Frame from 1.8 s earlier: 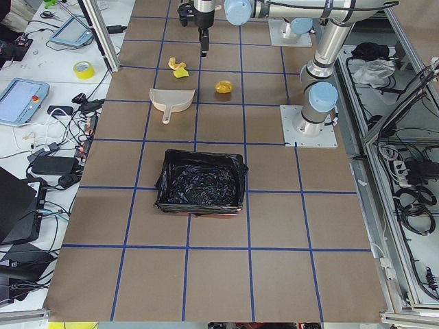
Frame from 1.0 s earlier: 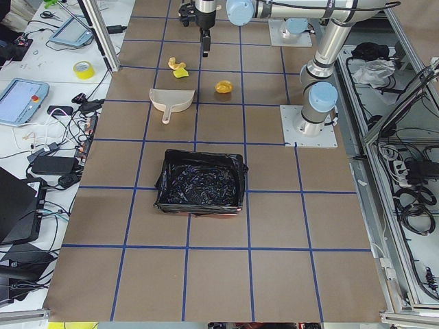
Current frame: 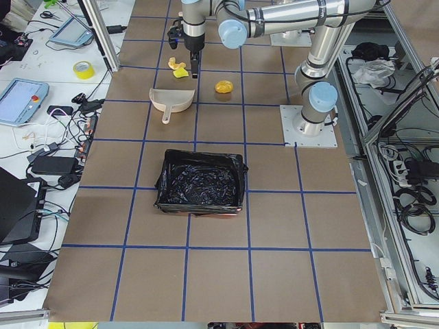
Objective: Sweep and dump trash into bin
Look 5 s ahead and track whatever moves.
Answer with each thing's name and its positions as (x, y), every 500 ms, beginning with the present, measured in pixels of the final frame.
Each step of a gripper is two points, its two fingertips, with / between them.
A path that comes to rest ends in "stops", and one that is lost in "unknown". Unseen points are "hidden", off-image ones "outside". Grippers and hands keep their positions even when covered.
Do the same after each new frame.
beige hand brush: (197, 14) (197, 14) (197, 14) (197, 14) (197, 16) (193, 15) (190, 15) (193, 33) (190, 44) (187, 55) (187, 63)
robot's left gripper: (195, 79)/(195, 64) (174, 98)/(185, 86) (162, 105)/(181, 102) (161, 113)/(179, 113) (163, 115)/(177, 115) (166, 115)/(172, 115) stops
robot's right gripper: (214, 5)/outside (214, 10)/(209, 3) (216, 15)/(212, 8) (215, 15)/(212, 11) (214, 14)/(212, 12) (210, 10)/(209, 8) (208, 14)/(207, 12) (211, 33)/(211, 31) (204, 49)/(205, 46) (201, 56)/(201, 53) (199, 65)/(200, 62)

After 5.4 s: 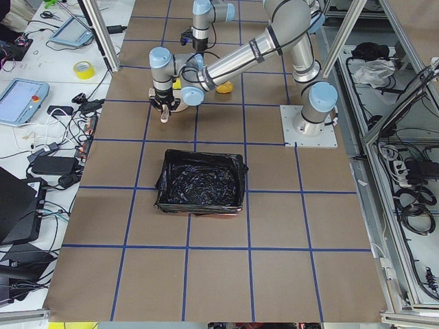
beige dustpan: (170, 101) (170, 101) (178, 102) (188, 103) (197, 104) (207, 105) (217, 107) stops
beige hand brush: (187, 69) (187, 79) (192, 71) (198, 60) (204, 50) (218, 55) (233, 64) (233, 71) (234, 78) (234, 84) (235, 88)
yellow sponge piece: (176, 84) (176, 93) (184, 96) (193, 98) (202, 100) hidden hidden hidden hidden hidden hidden
robot's left gripper: (163, 114)/(170, 114) (163, 114)/(170, 114) (163, 113)/(170, 114) (165, 112)/(172, 113) (186, 117)/(192, 117) (207, 120)/(213, 121) (211, 121)/(218, 122) stops
robot's right gripper: (199, 73)/(200, 70) (200, 84)/(201, 82) (203, 88)/(205, 86) (206, 73)/(207, 70) (218, 51)/(219, 49) (242, 49)/(243, 47) (250, 65)/(251, 63) (252, 75)/(253, 72) (251, 80)/(251, 77) (251, 88)/(252, 85) (253, 94)/(254, 92)

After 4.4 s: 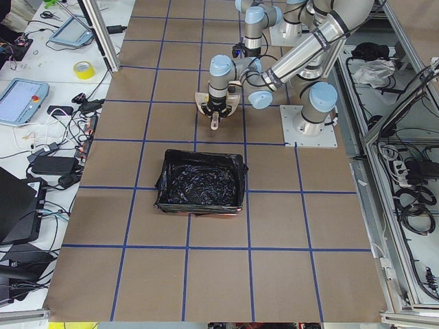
beige dustpan: (217, 107) (217, 107) (217, 107) (213, 104) (210, 106) (211, 121) (213, 138) (222, 176) (211, 170) (199, 161) (184, 142)
beige hand brush: (234, 84) (235, 87) (236, 89) (229, 76) (219, 60) (202, 36) (186, 14) (185, 4) (186, 6) (187, 8) (188, 10)
curved croissant piece: hidden hidden (209, 99) (204, 99) (202, 103) (203, 120) (206, 137) (214, 171) (207, 181) (198, 190) (193, 195)
yellow sponge piece: hidden hidden hidden hidden hidden hidden (217, 140) hidden hidden hidden (214, 187)
golden potato-shaped lump: hidden hidden (212, 97) (207, 95) (205, 99) (207, 115) (210, 133) (218, 165) (218, 169) (216, 171) (215, 172)
robot's left gripper: (212, 121)/(218, 121) (212, 120)/(218, 121) (211, 121)/(217, 121) (209, 120)/(216, 121) (203, 118)/(210, 118) (199, 123)/(207, 123) (222, 163)/(230, 162) (236, 195)/(246, 194) (221, 195)/(233, 194) (202, 177)/(214, 177) (153, 116)/(163, 119)
robot's right gripper: (251, 86)/(252, 83) (253, 93)/(254, 91) (252, 92)/(253, 89) (252, 81)/(252, 79) (237, 58)/(238, 55) (213, 32)/(214, 29) (203, 14)/(203, 11) (201, 3)/(202, 1) (201, 6)/(202, 4) (203, 9)/(203, 6) (203, 9)/(204, 7)

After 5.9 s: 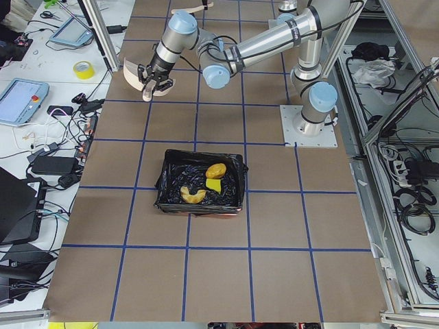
beige dustpan: (147, 79) (158, 87) (168, 95) (170, 99) stops
robot's left gripper: (142, 91)/(150, 95) (159, 103)/(166, 104) (165, 111)/(171, 112) (166, 114)/(173, 114) (161, 105)/(175, 105) (175, 83)/(193, 78) (203, 70)/(211, 58) (211, 59)/(211, 47) (206, 52)/(205, 39) stops
robot's right gripper: (206, 11)/(206, 9) (206, 12)/(206, 9) (206, 13)/(206, 8) (206, 14)/(207, 8) (208, 16)/(209, 10) (209, 17)/(209, 10) (208, 17)/(209, 11) (208, 18)/(210, 12) (207, 17)/(209, 11) (204, 4)/outside outside

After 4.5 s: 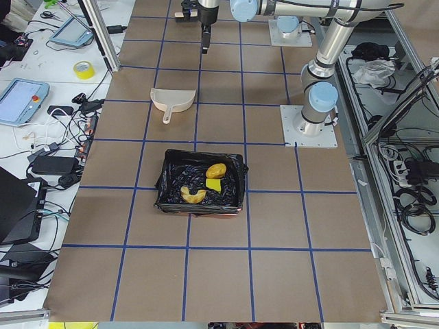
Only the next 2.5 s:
robot's right gripper: (204, 4)/outside outside outside outside outside outside

